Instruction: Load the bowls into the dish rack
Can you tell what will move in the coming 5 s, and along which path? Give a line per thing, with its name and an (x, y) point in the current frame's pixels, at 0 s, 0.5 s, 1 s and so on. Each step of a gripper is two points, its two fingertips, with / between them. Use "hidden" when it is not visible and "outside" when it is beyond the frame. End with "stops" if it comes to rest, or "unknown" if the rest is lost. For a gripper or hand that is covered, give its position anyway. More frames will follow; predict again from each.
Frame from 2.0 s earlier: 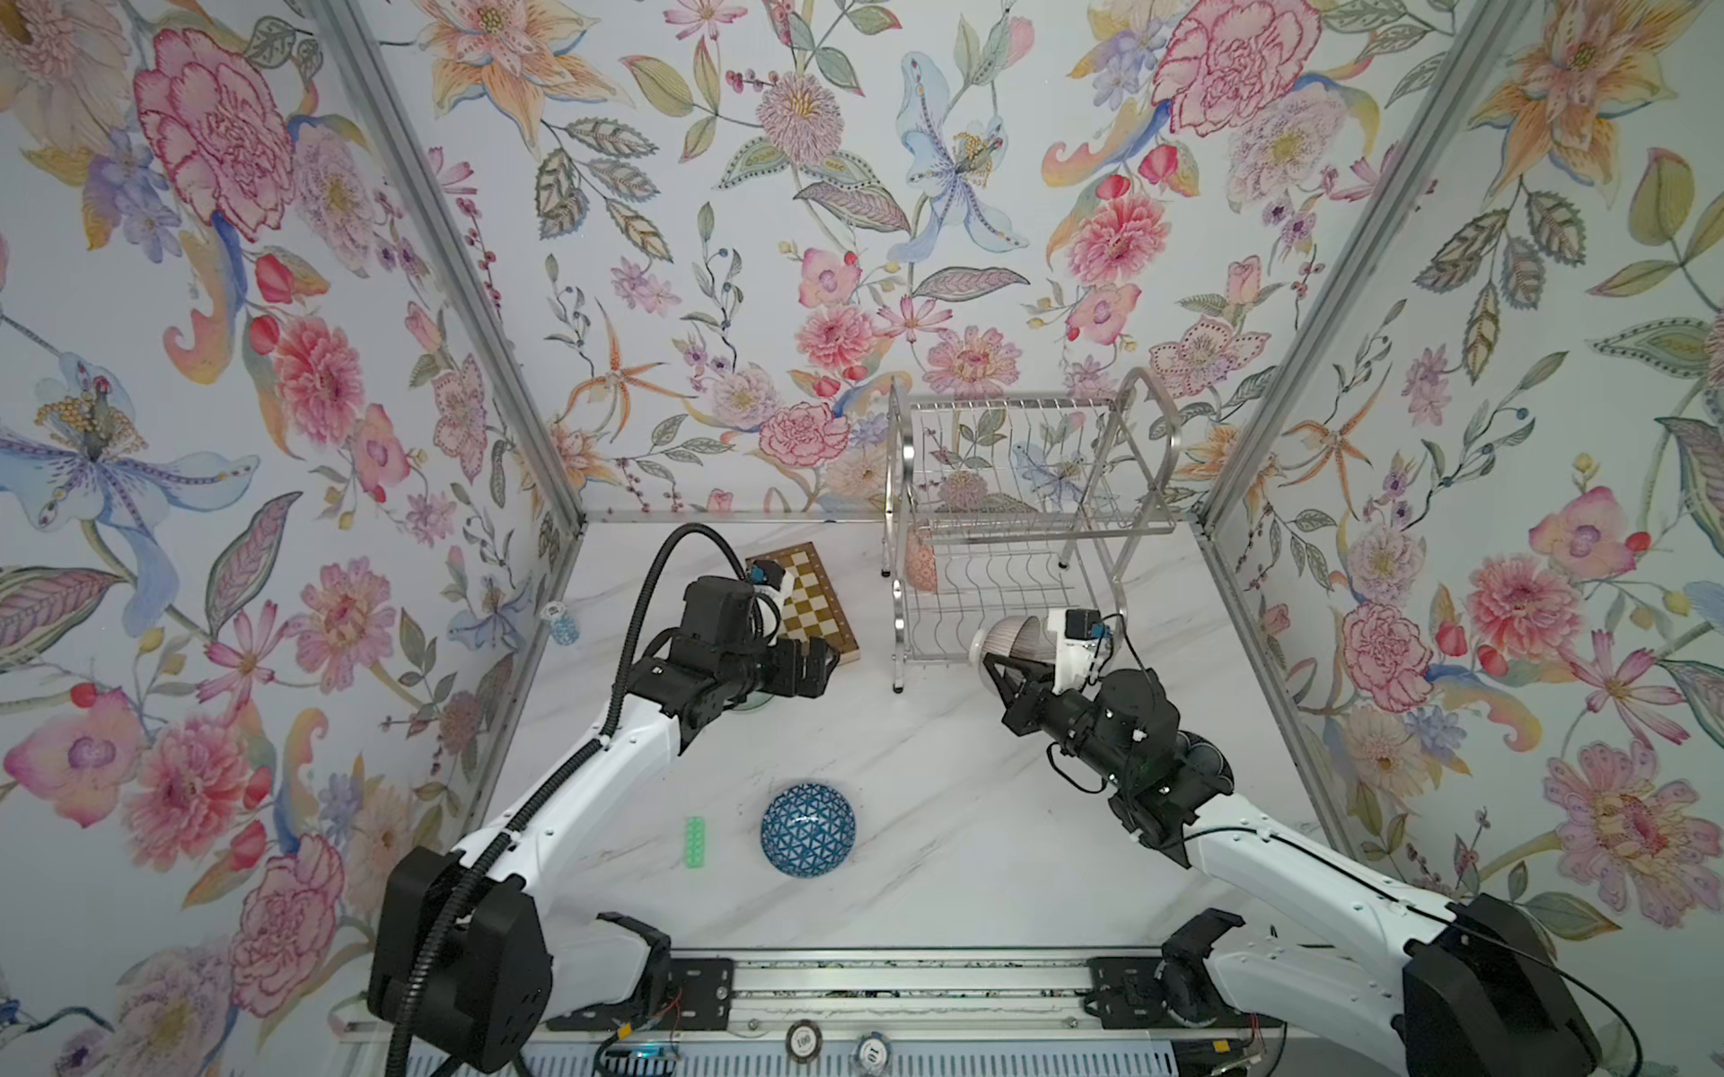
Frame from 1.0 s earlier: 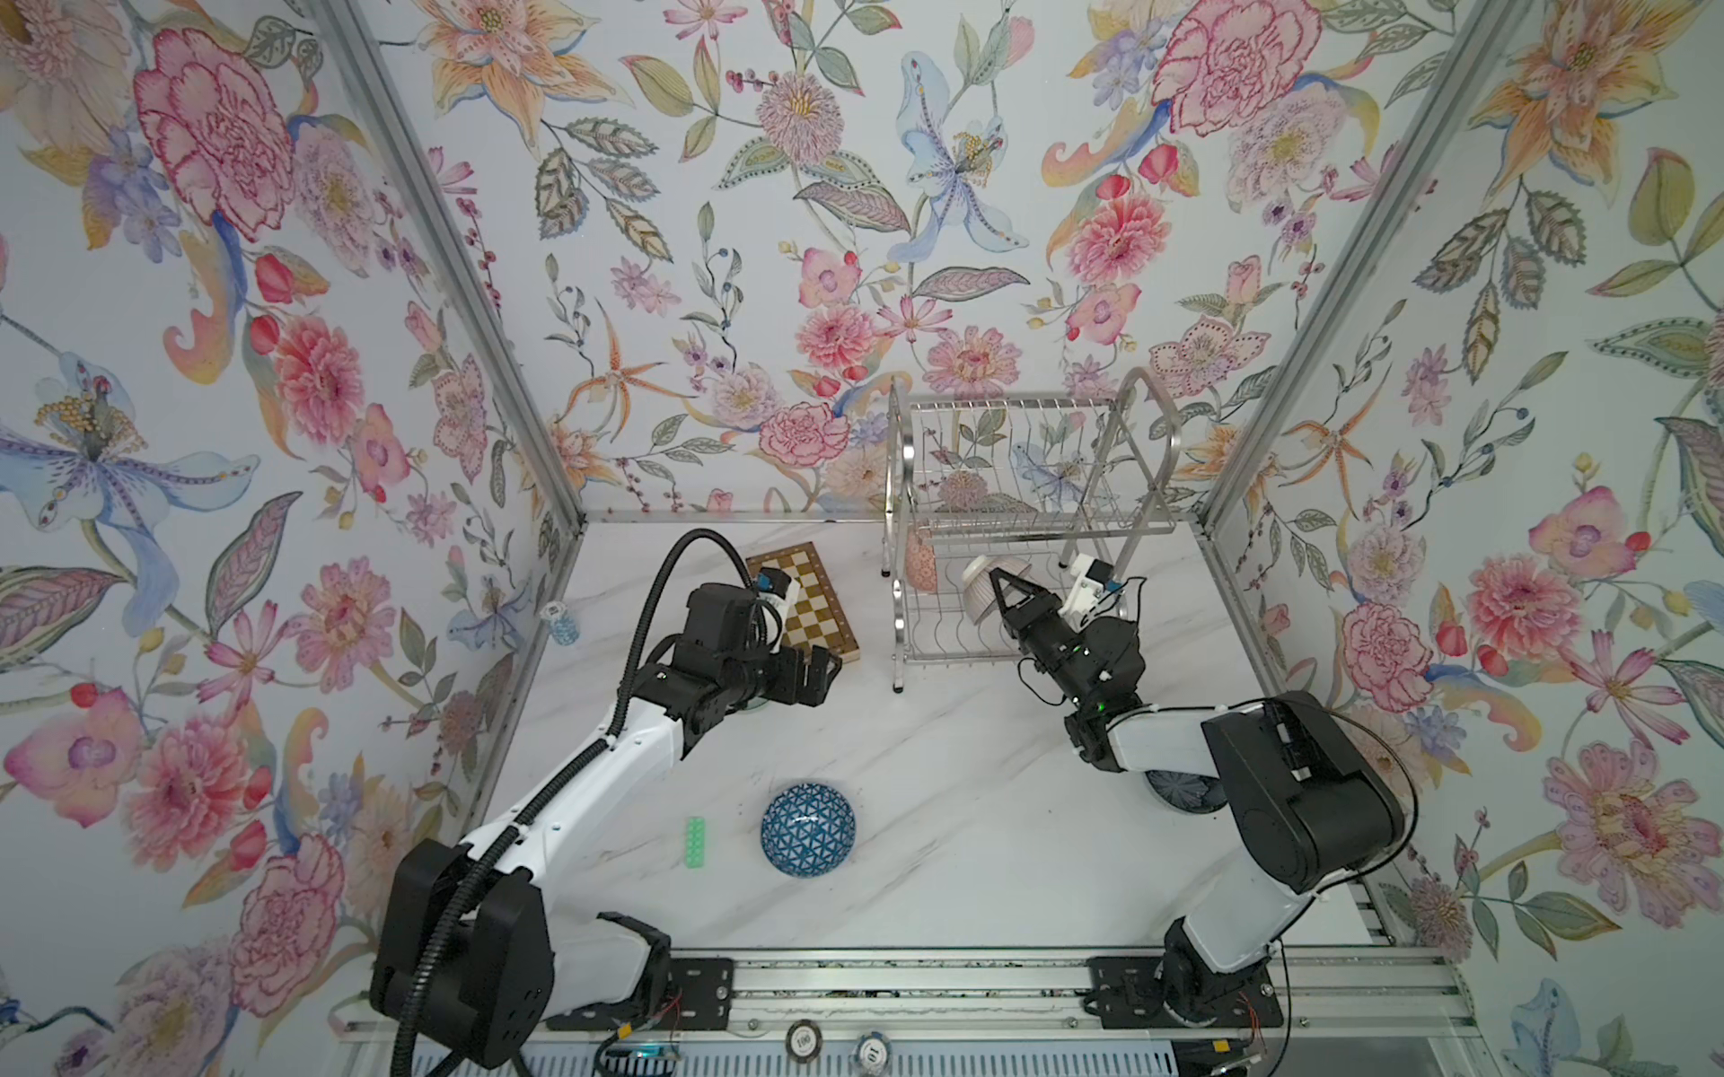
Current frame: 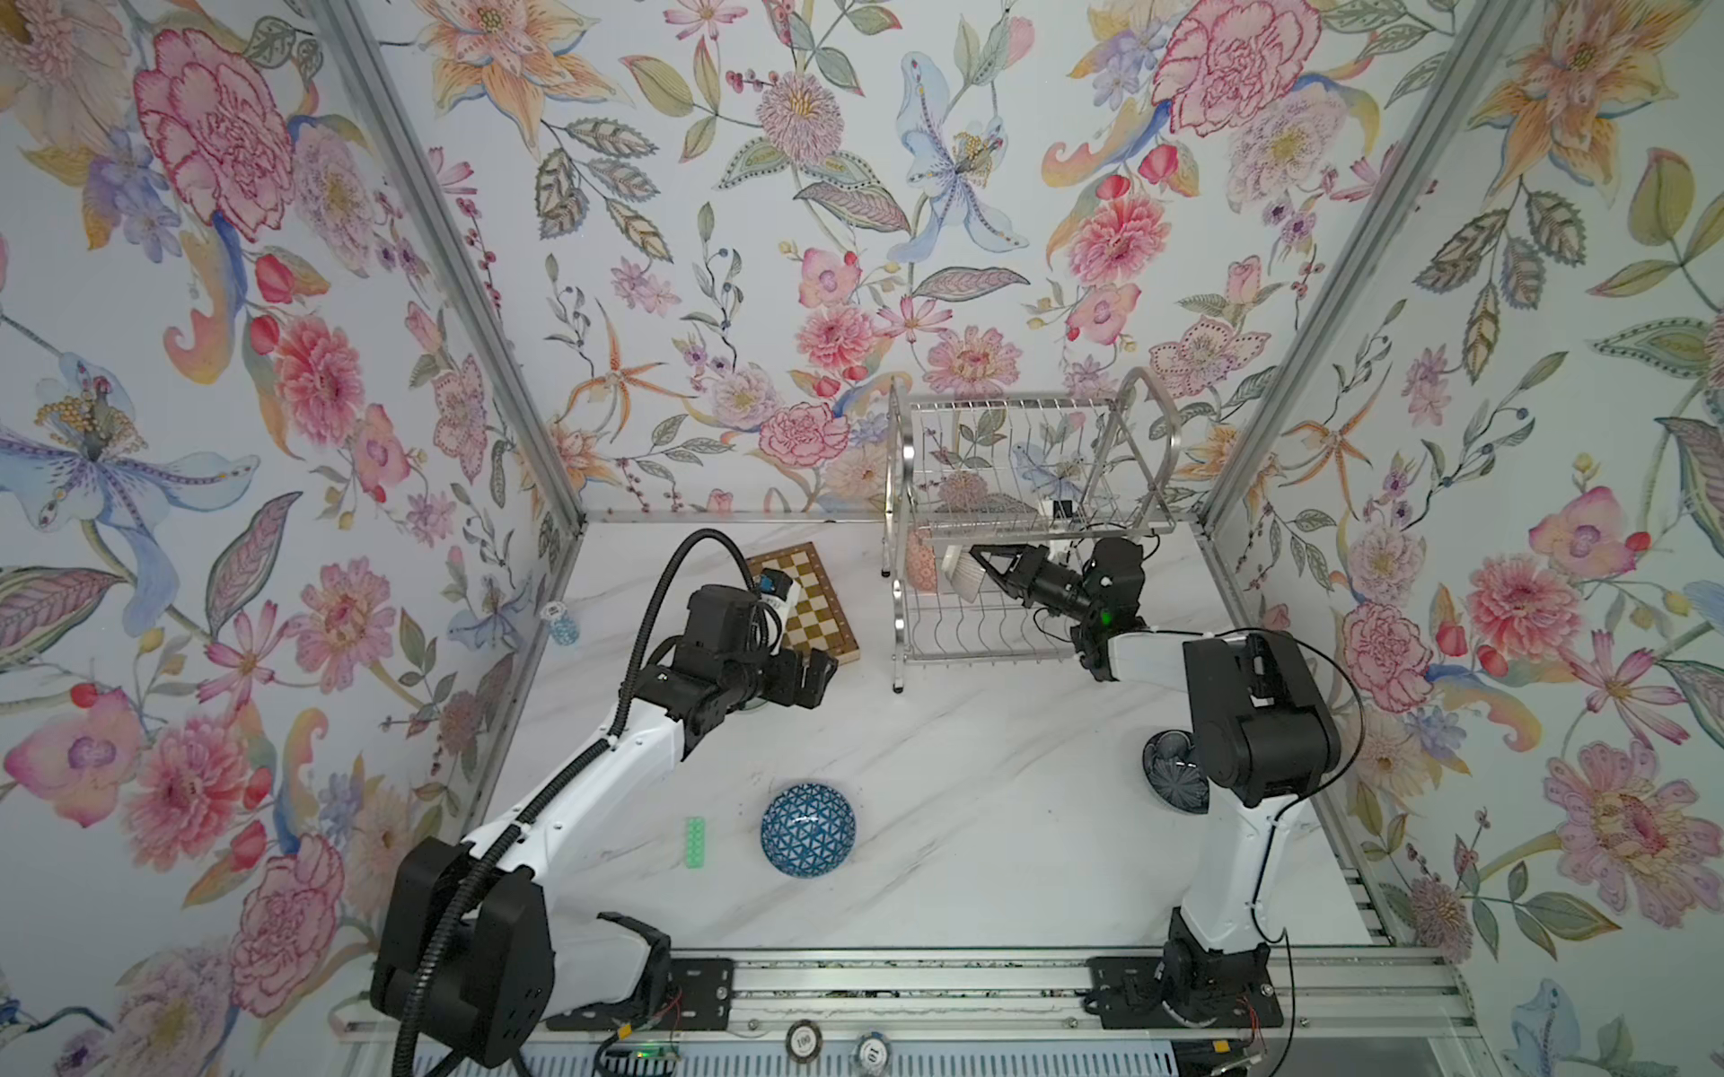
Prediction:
robot's left gripper: (773, 647)/(834, 664) (779, 640)/(839, 661) (782, 640)/(841, 662) (784, 637)/(843, 659) (785, 638)/(844, 660) (786, 638)/(846, 660) (787, 639)/(846, 662) (787, 639)/(846, 661) (780, 637)/(841, 657) (758, 635)/(823, 651) (732, 638)/(801, 648)

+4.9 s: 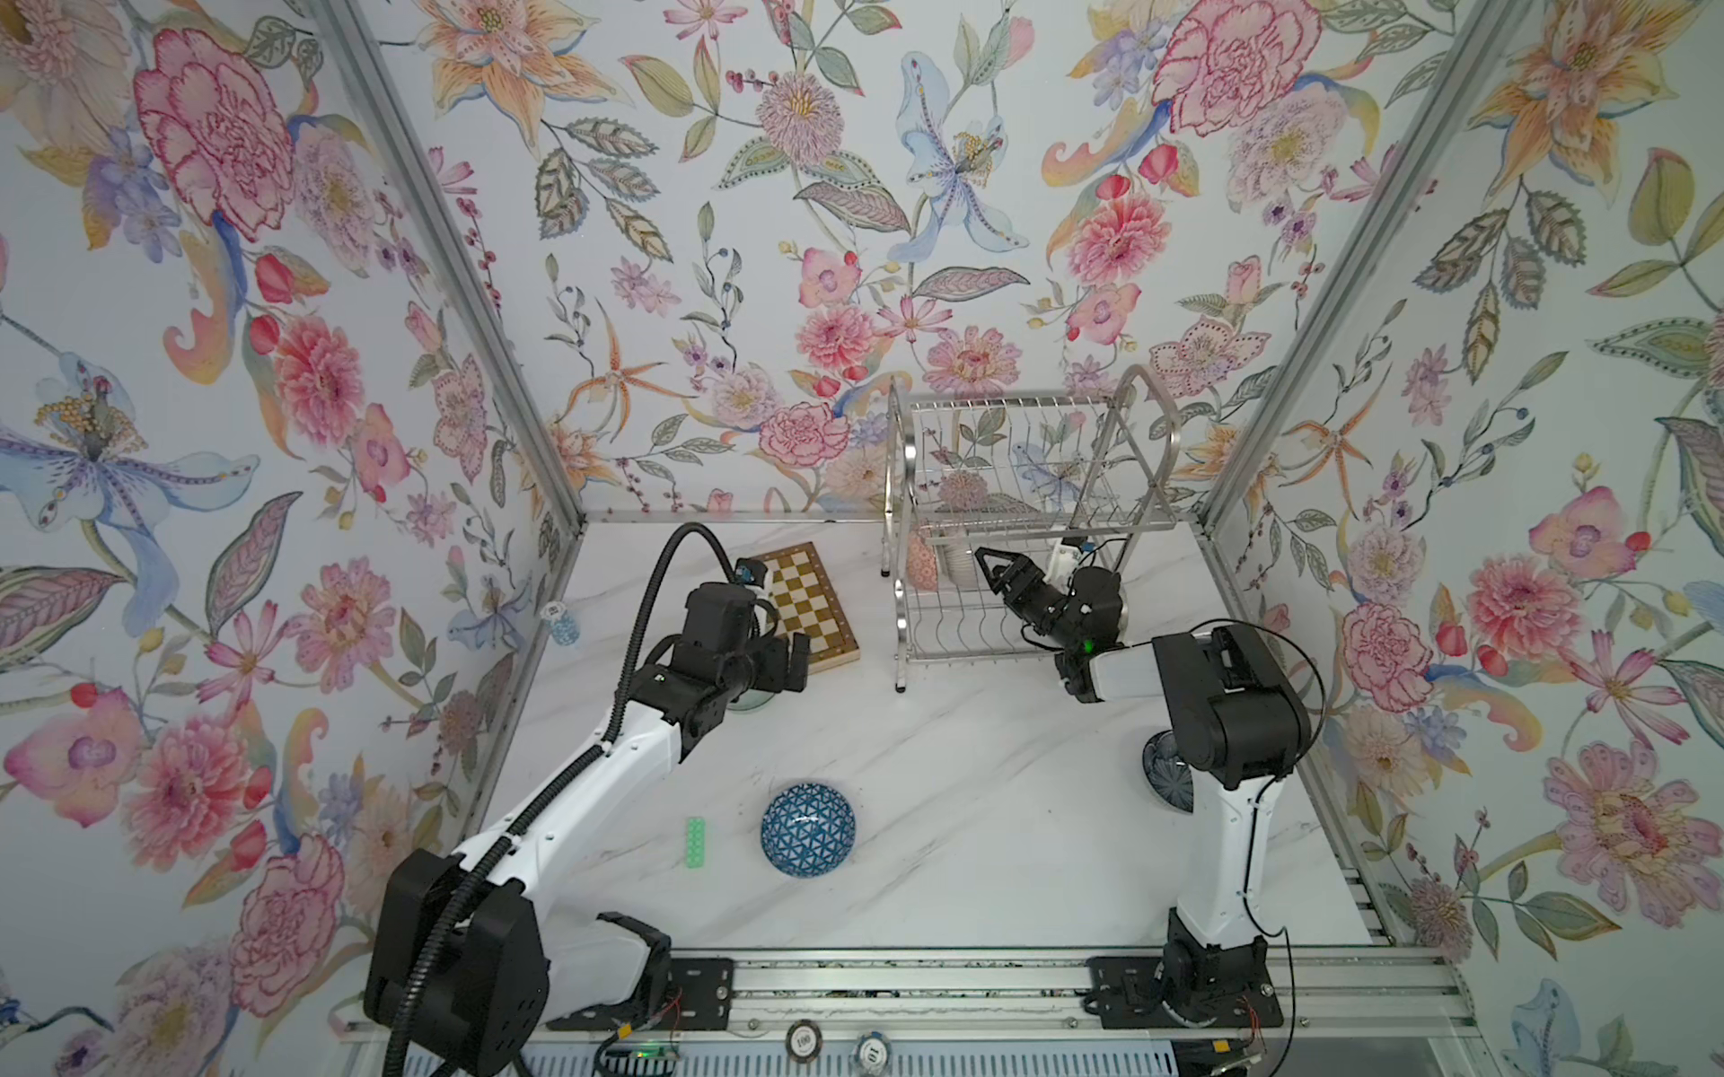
robot's left gripper: (739, 635)/(807, 646) (726, 637)/(797, 647) (736, 642)/(805, 656) (777, 644)/(838, 665) (803, 648)/(858, 673) stops
robot's right gripper: (978, 552)/(993, 568) (984, 566)/(1007, 582) (994, 574)/(1023, 588) (1027, 596)/(1065, 614) (1063, 654)/(1106, 673) (1092, 712)/(1142, 733) (1139, 755)/(1181, 775) (1130, 764)/(1161, 777) (1132, 764)/(1154, 772) (1130, 764)/(1144, 768) (1128, 759)/(1132, 760)

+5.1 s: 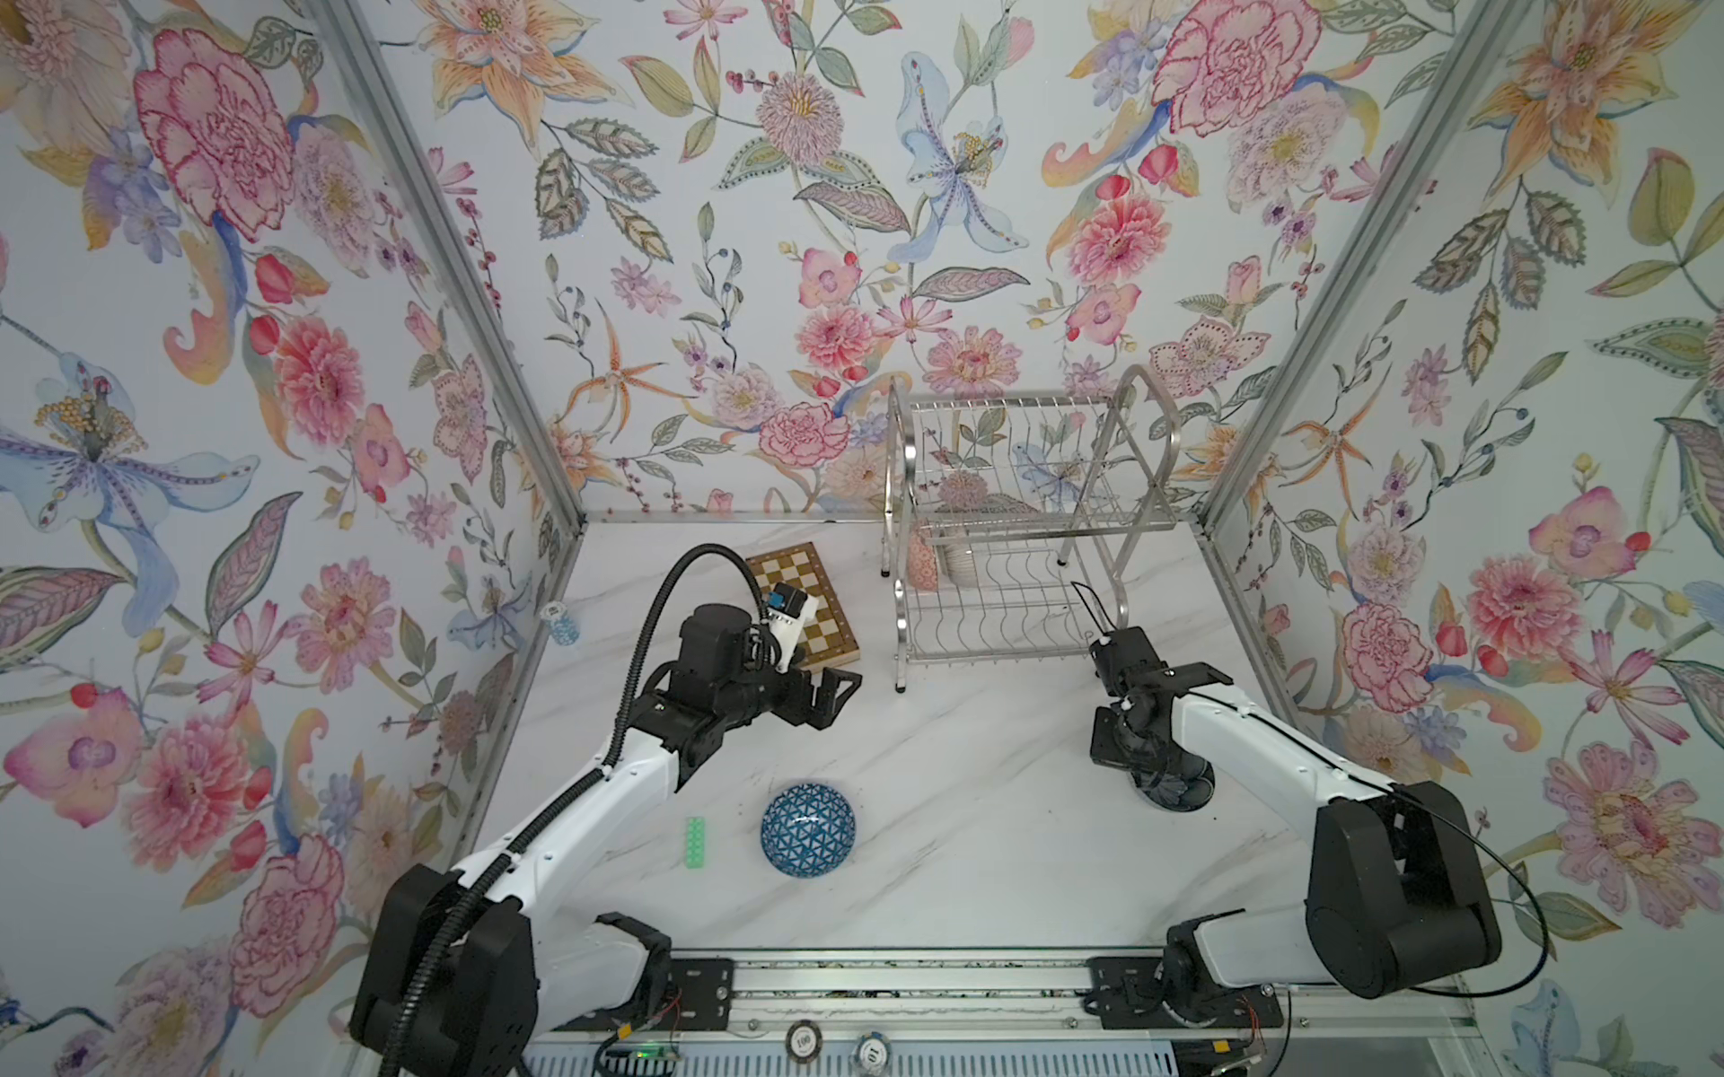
dark grey patterned bowl: (1172, 773) (1142, 757) (1102, 738) (1059, 718) (1027, 701) (1008, 687) (996, 668) (985, 653) (976, 637) (966, 619) (955, 607)
robot's right gripper: (1123, 758)/(1127, 759) (1095, 747)/(1098, 748) (1056, 729)/(1059, 729) (1013, 710)/(1016, 710) (990, 702)/(992, 702) (991, 687)/(993, 688) (989, 655)/(990, 656) (990, 637)/(990, 637) (980, 623)/(981, 624) (978, 598)/(978, 599) (966, 588)/(967, 589)

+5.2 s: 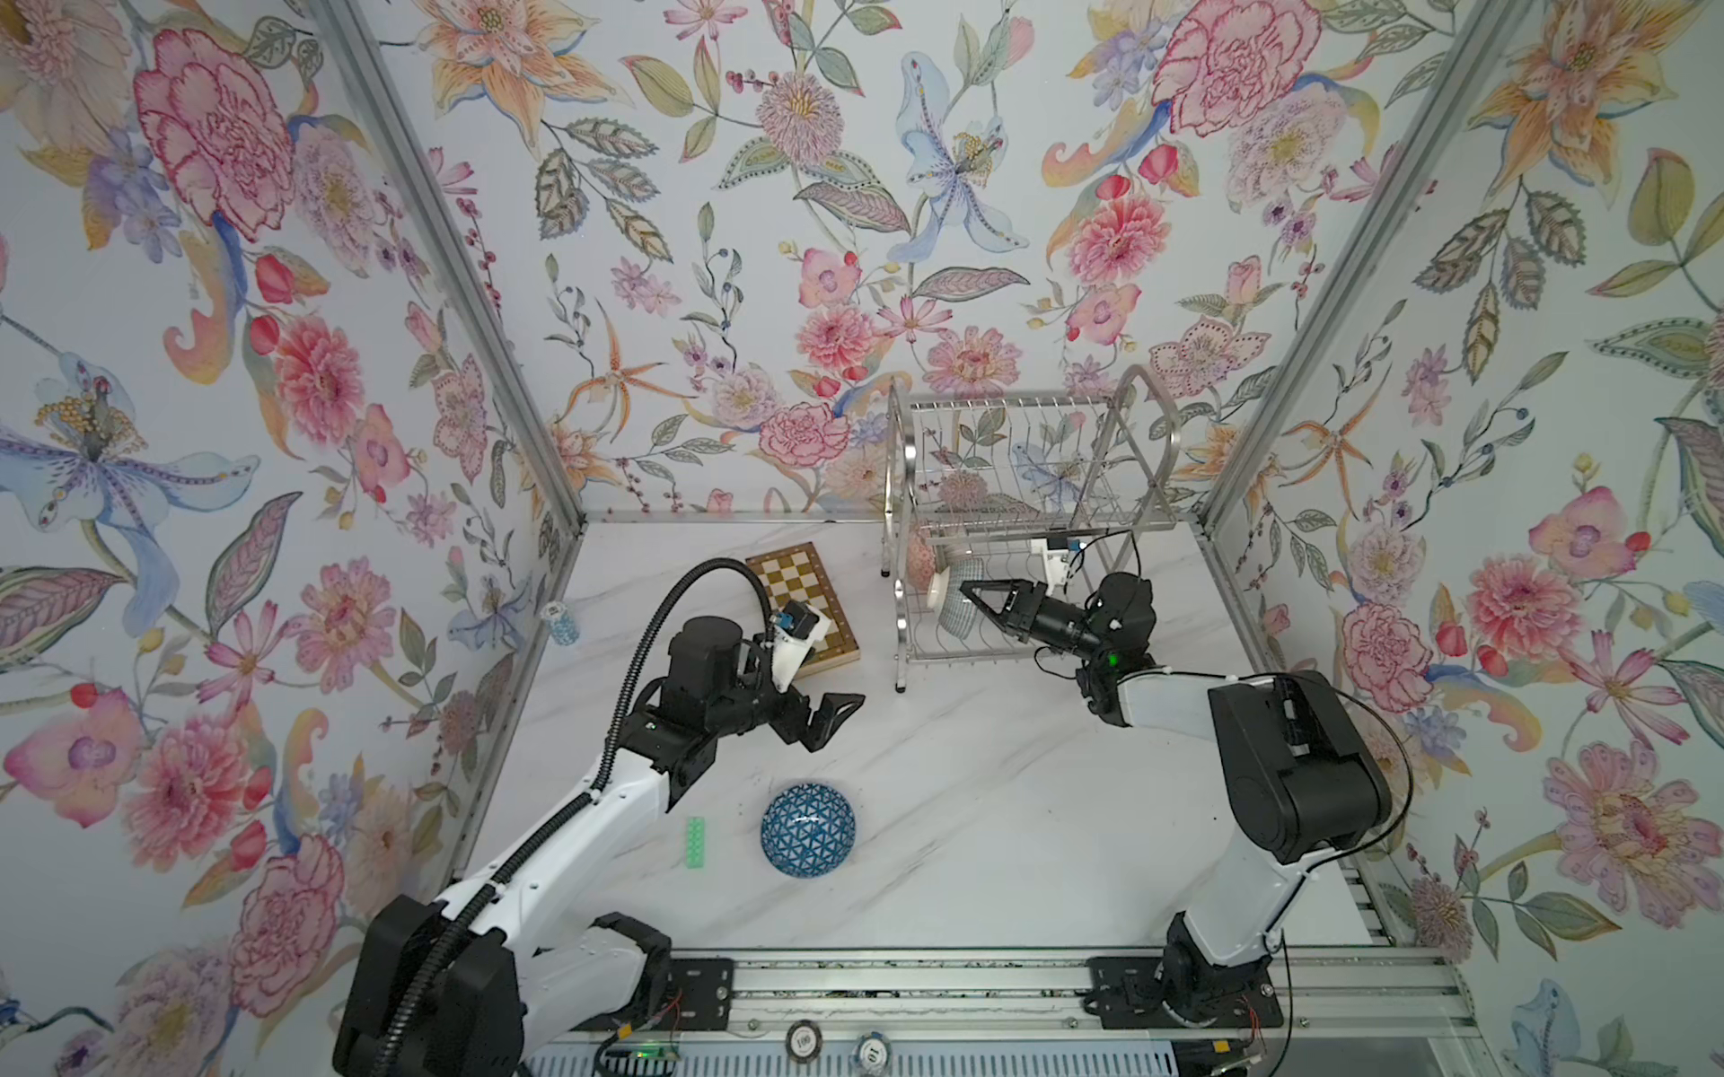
robot's right gripper: (963, 586)/(963, 587) (953, 586)/(953, 586) (947, 588)/(948, 589) (942, 589)/(942, 590) (936, 594)/(937, 595) (932, 598)/(932, 599) stops

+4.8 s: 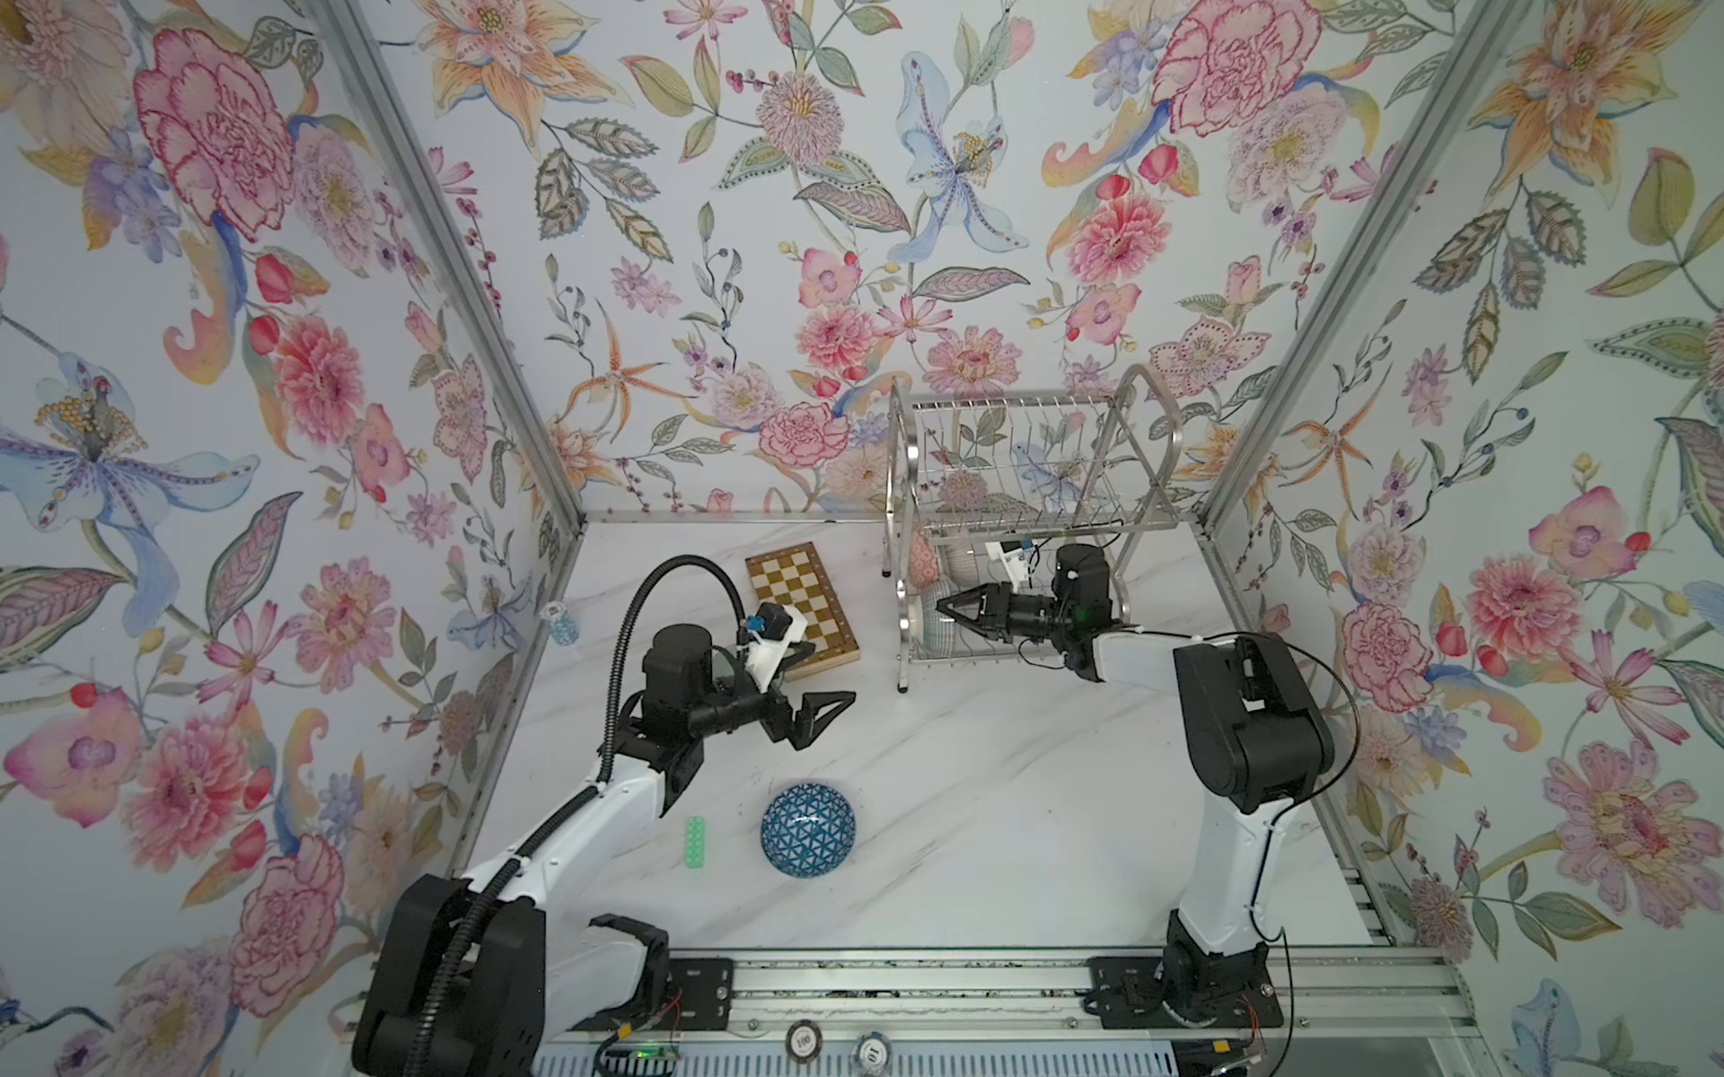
robot's left gripper: (814, 648)/(852, 696) (810, 645)/(850, 692) (801, 638)/(846, 683) (795, 634)/(842, 677) (770, 631)/(825, 666) (739, 616)/(803, 633) (721, 650)/(789, 657) (708, 695)/(776, 700) (682, 698)/(753, 696) (629, 684)/(703, 667) (625, 684)/(699, 666)
robot's right gripper: (938, 605)/(941, 608) (931, 597)/(937, 604) (940, 595)/(951, 602) (954, 601)/(973, 607) (980, 620)/(1011, 622) (959, 660)/(993, 656) (895, 705)/(927, 686) (845, 761)/(873, 734) (832, 791)/(855, 765) (829, 807)/(846, 786) (833, 809)/(842, 798)

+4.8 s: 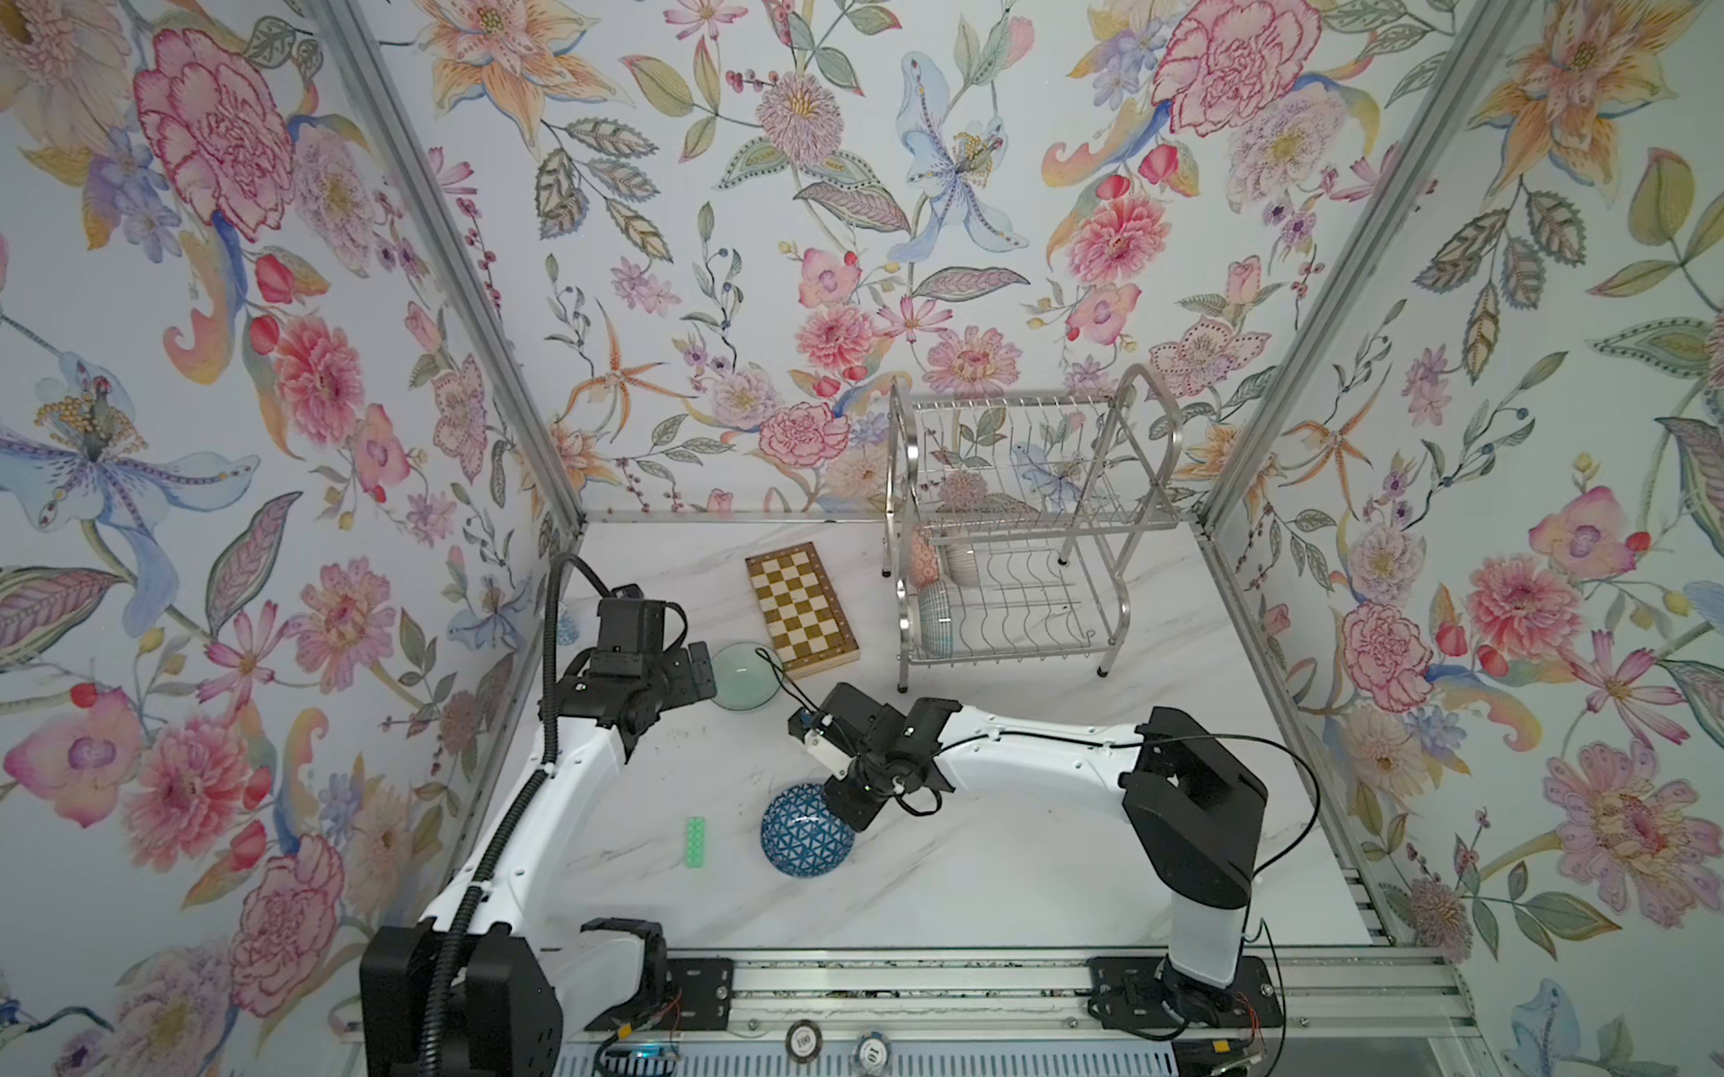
blue patterned bowl: (808, 829) (814, 832) (904, 802) (989, 767) (1002, 757) (1002, 757) (1002, 757) (1002, 757) (999, 755) (997, 754) hidden
robot's left gripper: (625, 685)/(698, 666) (625, 685)/(698, 666) (633, 680)/(705, 662) (638, 677)/(709, 660) (643, 676)/(714, 659) (677, 676)/(744, 665) (733, 673)/(790, 679) (788, 681)/(834, 709) stops
robot's right gripper: (831, 811)/(845, 794) (838, 803)/(841, 800) (940, 780)/(942, 779) (1026, 760)/(1032, 760) (1050, 722)/(1081, 726) (995, 719)/(1030, 713) (955, 771)/(988, 756) (954, 786)/(980, 773) (964, 782)/(979, 773) stops

